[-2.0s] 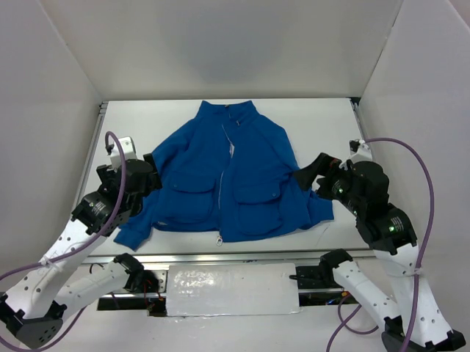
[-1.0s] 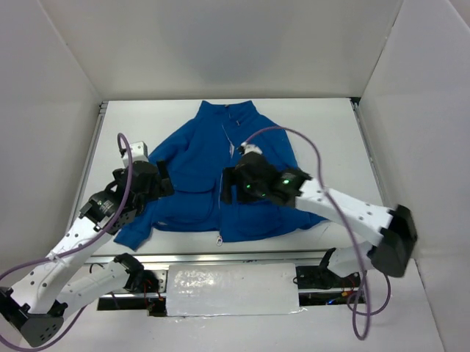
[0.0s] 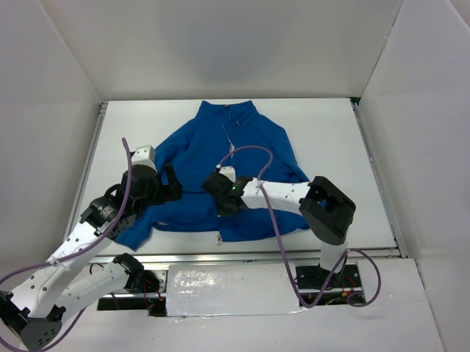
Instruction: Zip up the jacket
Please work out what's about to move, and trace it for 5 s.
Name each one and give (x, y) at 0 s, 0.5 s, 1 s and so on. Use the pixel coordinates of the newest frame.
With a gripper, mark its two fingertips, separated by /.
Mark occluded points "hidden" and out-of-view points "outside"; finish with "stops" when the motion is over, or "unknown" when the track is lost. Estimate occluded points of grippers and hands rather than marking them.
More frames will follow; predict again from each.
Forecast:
robot's left gripper: (155, 189)/(181, 185) (191, 209)/(213, 209) (206, 218)/(223, 219) (213, 221)/(224, 222) (218, 221)/(219, 221) (217, 202)/(218, 202) (214, 199)/(215, 199) (215, 202)/(215, 202) (215, 206)/(223, 207) (219, 212)/(228, 214) (219, 210)/(231, 214)
robot's right gripper: (224, 213)/(224, 213) (249, 212)/(249, 212) (253, 215)/(253, 215) (251, 215)/(251, 215) (251, 215)/(251, 215) (234, 215)/(245, 214) (215, 203)/(223, 203) (215, 196)/(219, 196) (219, 194)/(219, 194) (220, 200)/(220, 200) (221, 204)/(221, 204)

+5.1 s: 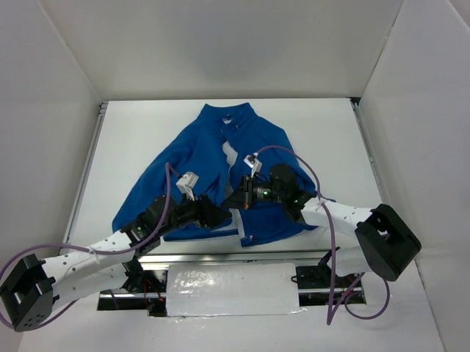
robot's left gripper: (220, 209)/(231, 213) (216, 211)/(229, 216) (218, 216)/(226, 219) (222, 218)/(222, 218) (221, 217)/(221, 217) (220, 217)/(224, 219) (223, 219)/(223, 219) (222, 218)/(222, 219) (212, 218)/(212, 218) (205, 216)/(206, 216) (197, 215)/(198, 215)
robot's right gripper: (221, 205)/(221, 205) (220, 203)/(220, 203) (216, 205)/(216, 205) (214, 207)/(214, 207) (215, 212)/(215, 212) (217, 214)/(217, 214) (218, 214)/(218, 214) (220, 212)/(223, 211) (246, 225)/(254, 226) (244, 239)/(252, 239) (225, 239)/(234, 237)

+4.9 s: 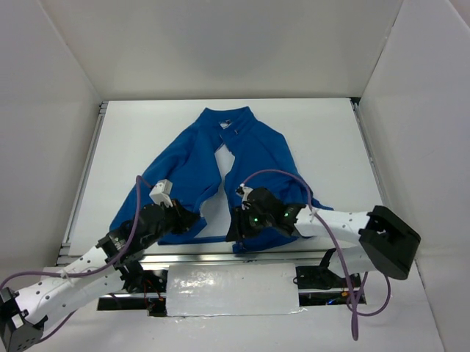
blue zip jacket: (222, 183) (222, 183) (222, 183) (221, 183) (220, 183) (220, 176) (222, 166) (222, 166) (222, 166) (221, 166) (218, 169)
robot's left gripper: (197, 215)/(198, 215) (196, 215)/(197, 215) (196, 216)/(197, 216) (196, 216)/(197, 216) (195, 217)/(196, 216) (195, 211)/(196, 211) (199, 200)/(200, 200) (199, 203)/(200, 203) (200, 204)/(201, 204) stops
robot's right gripper: (226, 240)/(234, 238) (229, 227)/(240, 225) (233, 231)/(236, 230) (219, 231)/(224, 230) (227, 238)/(235, 237) (241, 212)/(247, 212) (235, 213)/(245, 210) (239, 216)/(251, 212) (238, 217)/(248, 213) (238, 213)/(238, 213) (226, 197)/(226, 197)

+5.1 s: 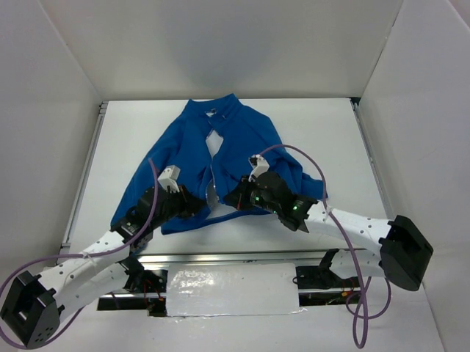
robot's left gripper: (205, 201)/(205, 201) (205, 199)/(206, 199) (189, 194)/(190, 194) (183, 199)/(184, 199) (182, 200)/(183, 200) (182, 202)/(183, 201) (182, 202)/(183, 201) (191, 199)/(191, 199) (206, 194)/(206, 194) stops
robot's right gripper: (225, 198)/(225, 198) (221, 208)/(221, 208) (213, 234)/(218, 233) (206, 227)/(218, 221) (210, 232)/(221, 227) (210, 236)/(218, 232) (212, 232)/(212, 232) (214, 215)/(214, 215) (211, 211)/(211, 211) (217, 209)/(217, 209) (219, 205)/(219, 205)

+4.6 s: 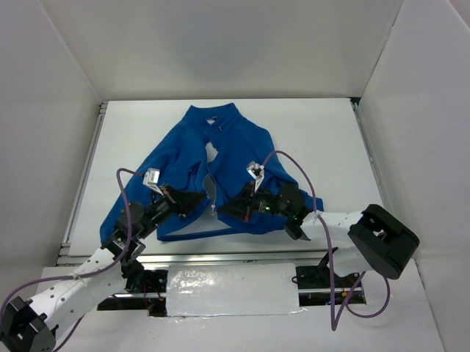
robot's left gripper: (204, 193)/(205, 193) (207, 196)/(207, 196) (209, 198)/(209, 198) stops

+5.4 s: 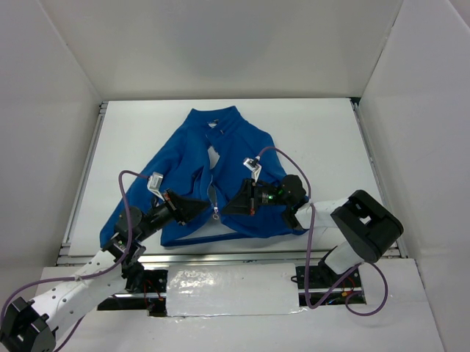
blue zip jacket: (212, 179) (212, 179) (213, 179) (214, 181) (215, 184) (216, 185) (215, 186) stops
robot's left gripper: (208, 201)/(209, 202) (209, 202)/(209, 202) (210, 202)/(210, 202) (211, 203)/(212, 203) (215, 206)/(215, 206) (216, 209)/(216, 210) (215, 217)/(216, 217) (216, 222)/(216, 222) (216, 225)/(216, 225) stops
robot's right gripper: (220, 211)/(220, 211) (219, 210)/(219, 210) (220, 209)/(220, 209) (220, 207)/(220, 207) (222, 208)/(222, 208) (223, 210)/(223, 210) (224, 217)/(224, 217) (224, 221)/(224, 221) (224, 219)/(225, 217) (224, 210)/(231, 205) (230, 223)/(236, 219)

